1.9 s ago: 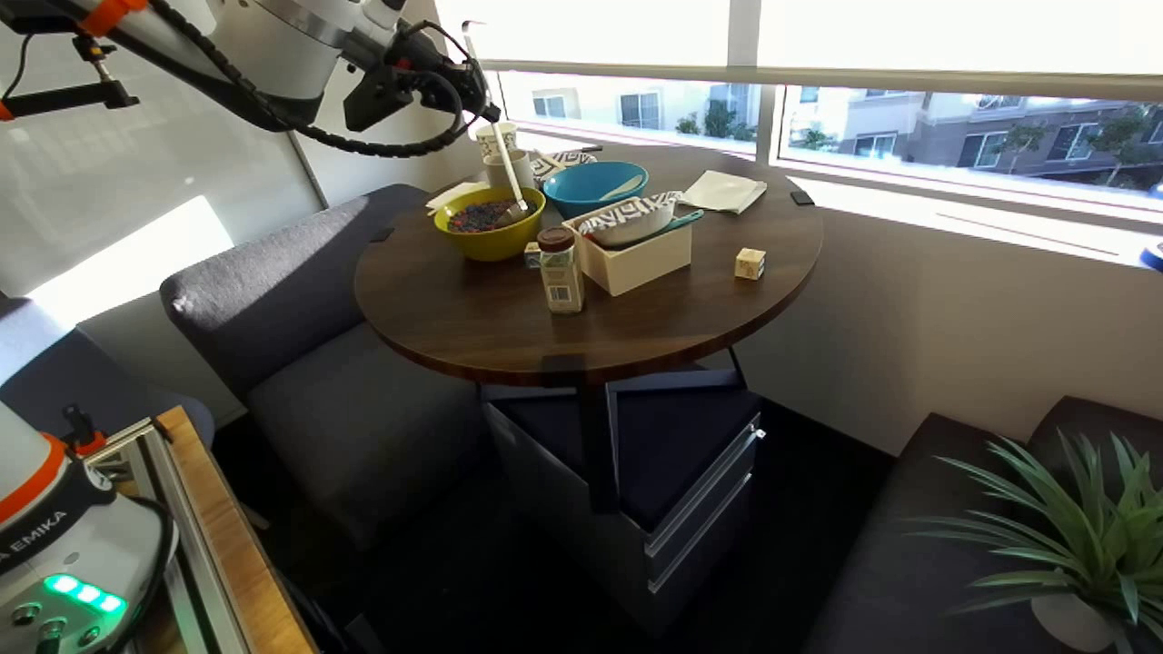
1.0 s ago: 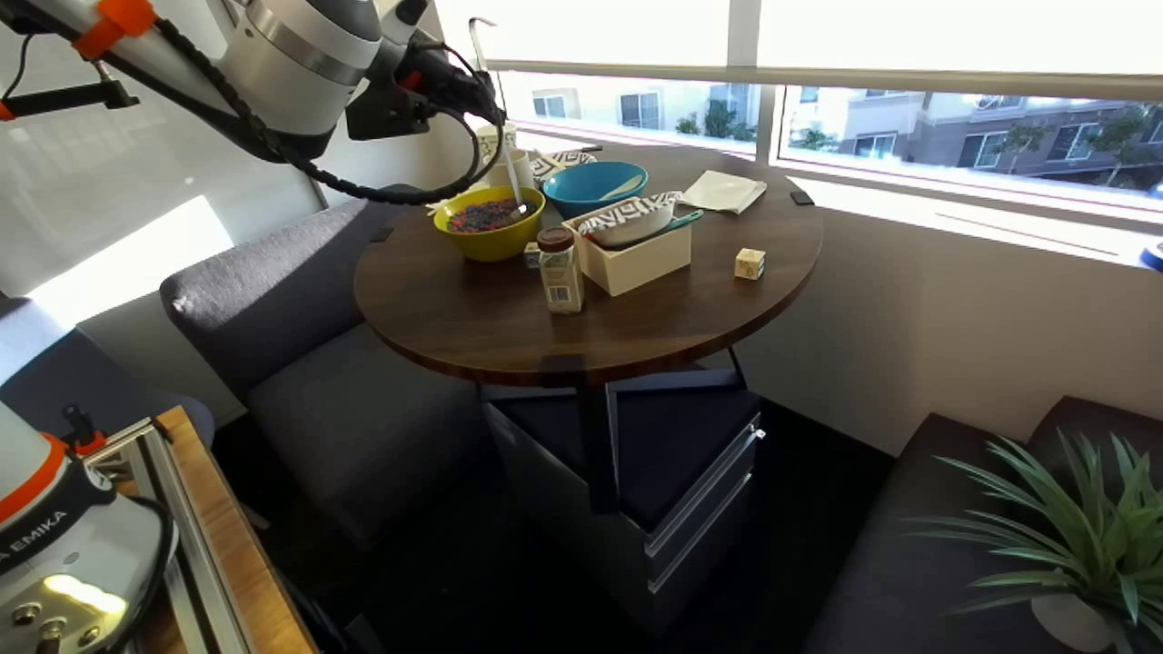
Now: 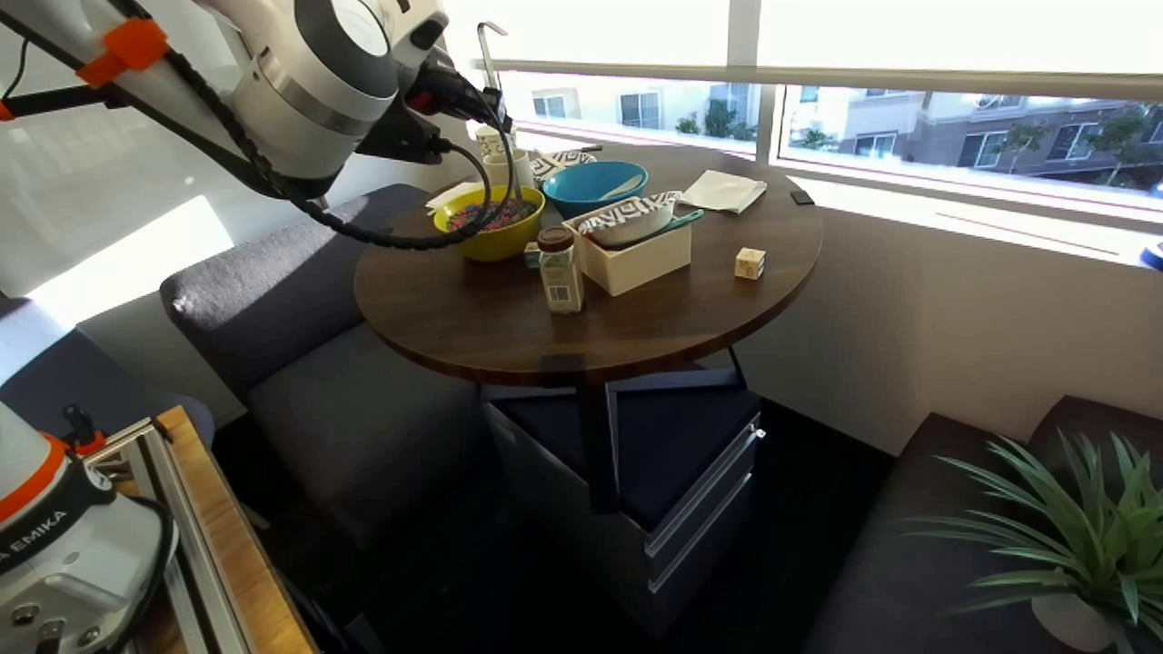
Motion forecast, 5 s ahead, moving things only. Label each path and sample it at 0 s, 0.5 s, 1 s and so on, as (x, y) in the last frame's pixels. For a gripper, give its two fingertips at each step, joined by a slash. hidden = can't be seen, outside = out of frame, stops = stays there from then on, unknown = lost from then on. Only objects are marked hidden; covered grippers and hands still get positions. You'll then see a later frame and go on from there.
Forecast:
metal ladle: (505, 138) (509, 143) (513, 147) (515, 149) (516, 151) (517, 150) (516, 147) (510, 142) (507, 131) (509, 114) (510, 97)
gripper: (506, 128)/(504, 128) (513, 137)/(511, 136) (518, 145)/(516, 145) (520, 149)/(519, 148) (520, 148)/(519, 147) (527, 145)/(525, 144) (520, 141)/(518, 140) (517, 141)/(515, 140) (516, 131)/(514, 129) (520, 115)/(519, 114) (520, 94)/(519, 92)

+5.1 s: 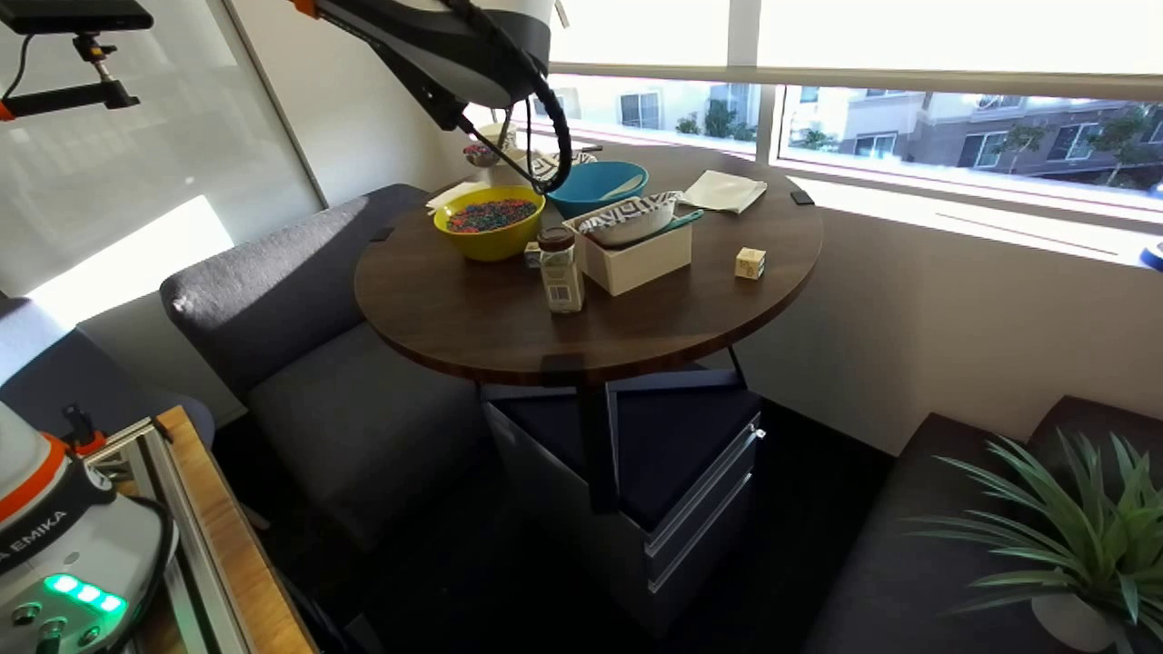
metal ladle: (511, 94) (523, 84) (525, 80) (527, 76) (524, 70) (515, 67) stops
gripper: (522, 90)/(521, 89) (539, 84)/(537, 82) (532, 79)/(531, 78) (539, 69)/(537, 68) (532, 67)/(530, 66) (520, 54)/(518, 53) (522, 41)/(520, 41) (526, 47)/(524, 47) (514, 44)/(512, 44) stops

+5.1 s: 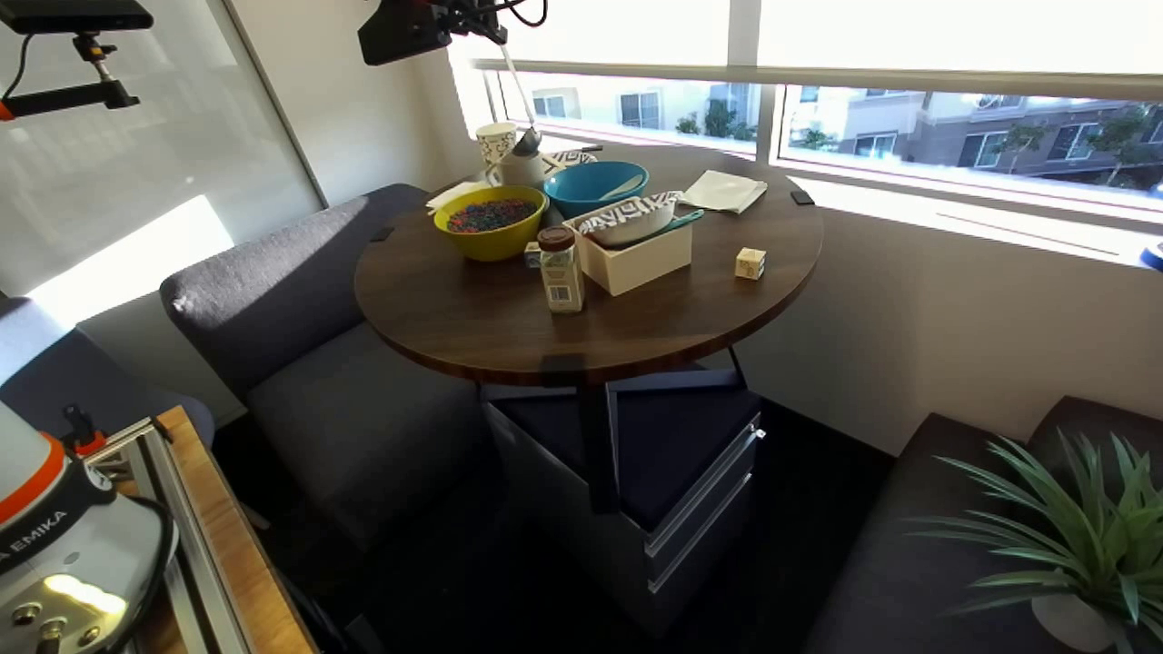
metal ladle: (512, 73) (511, 73) (511, 73) (516, 73) (520, 73) (516, 72) (513, 71) (507, 71) (505, 61) (489, 57) (482, 55)
gripper: (504, 40)/(503, 40) (501, 39)/(500, 40) (501, 39)/(499, 40) (506, 41)/(505, 41) (505, 40)/(503, 41) (499, 39)/(497, 40) (496, 36)/(495, 37) (487, 38)/(486, 39) (485, 26)/(484, 28) (466, 20)/(465, 22) (461, 20)/(460, 22)

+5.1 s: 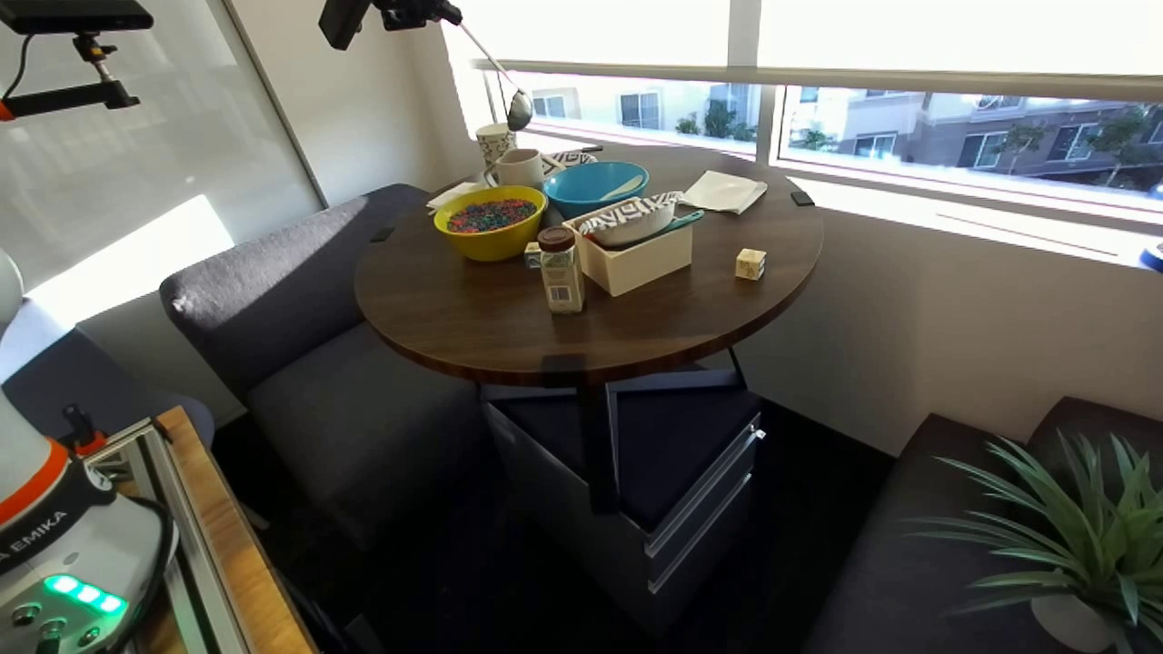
metal ladle: (482, 54) (482, 59) (480, 65) (476, 68) (472, 71) (472, 75) (471, 78) stops
gripper: (460, 19)/(459, 21) (459, 25)/(459, 27) (459, 35)/(458, 37) (457, 38)/(456, 40) (449, 45)/(449, 47) (448, 49)/(447, 51) (450, 54)/(449, 56) (446, 63)/(445, 65) (441, 68)/(440, 70) stops

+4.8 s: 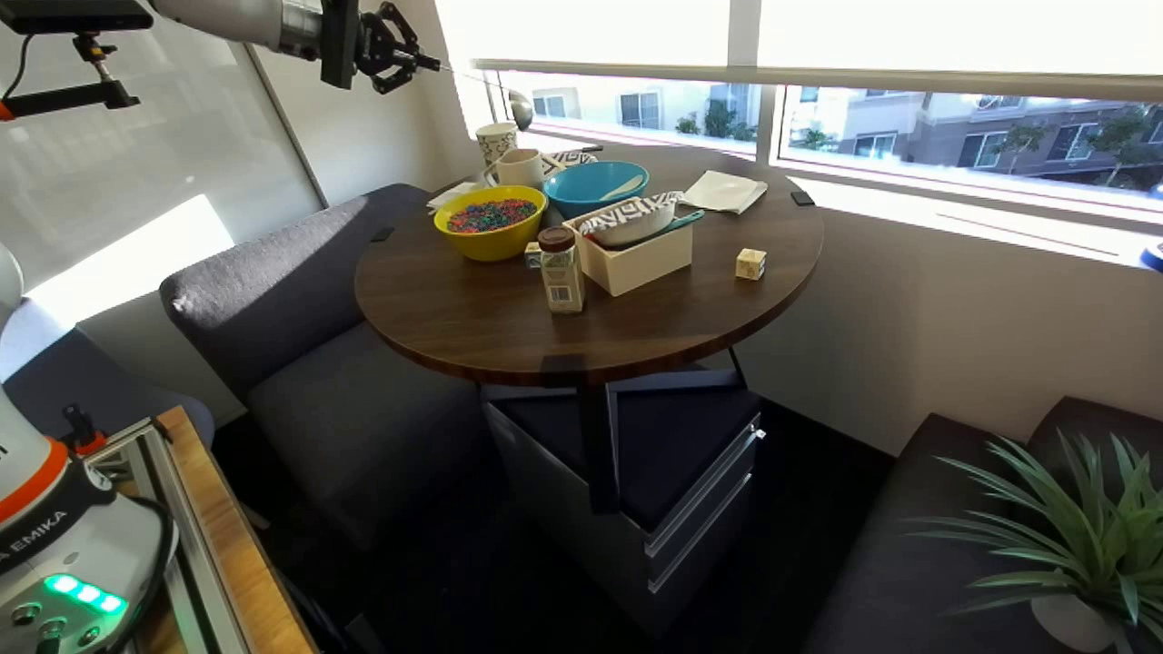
metal ladle: (465, 80) (463, 82) (465, 75) (462, 71) (457, 68) (468, 73) (480, 96) (497, 125) (504, 132) (513, 136) (520, 139)
gripper: (437, 66)/(437, 68) (435, 71)/(435, 73) (438, 65)/(437, 68) (432, 32)/(431, 34) (429, 31)/(427, 33) (451, 30)/(449, 32) (473, 60)/(471, 61) (495, 105)/(494, 105) (504, 114)/(502, 114) (517, 119)/(515, 119) (529, 120)/(527, 120)

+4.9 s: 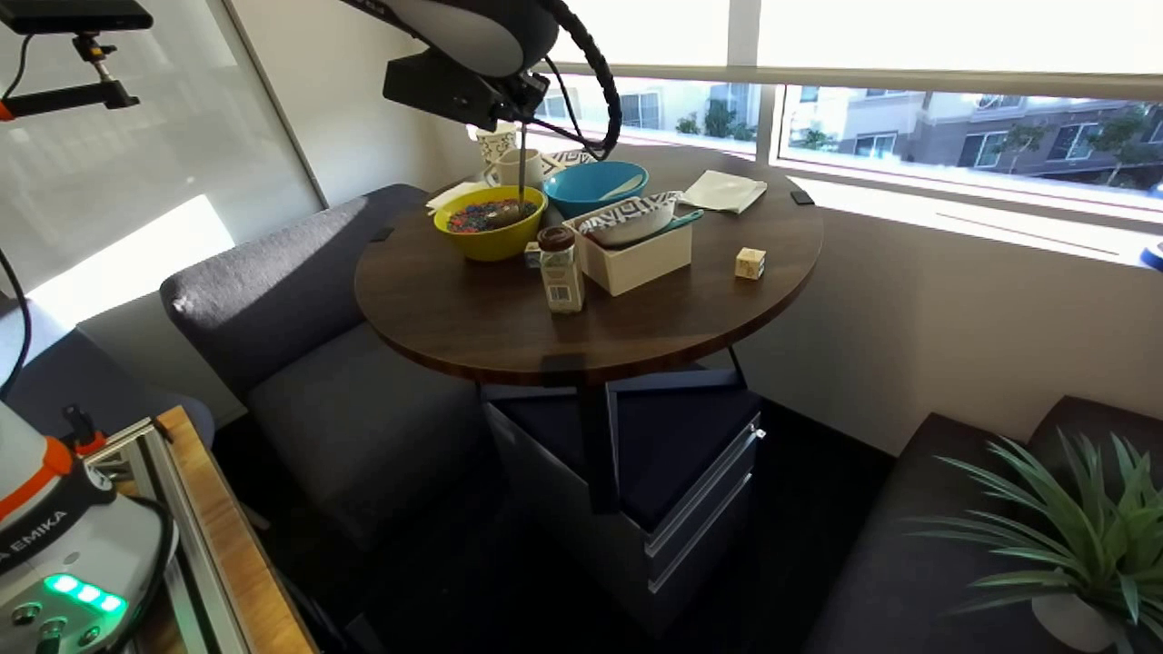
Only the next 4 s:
metal ladle: (520, 138) (525, 143) (533, 150) (543, 157) (547, 166) (533, 200) stops
gripper: (528, 121)/(526, 121) (536, 124)/(534, 124) (544, 135)/(542, 134) (560, 147)/(543, 139) (575, 147)/(529, 127) (574, 164)/(523, 147) (577, 120)/(523, 121) (524, 11)/(472, 36) (478, 12)/(429, 35)

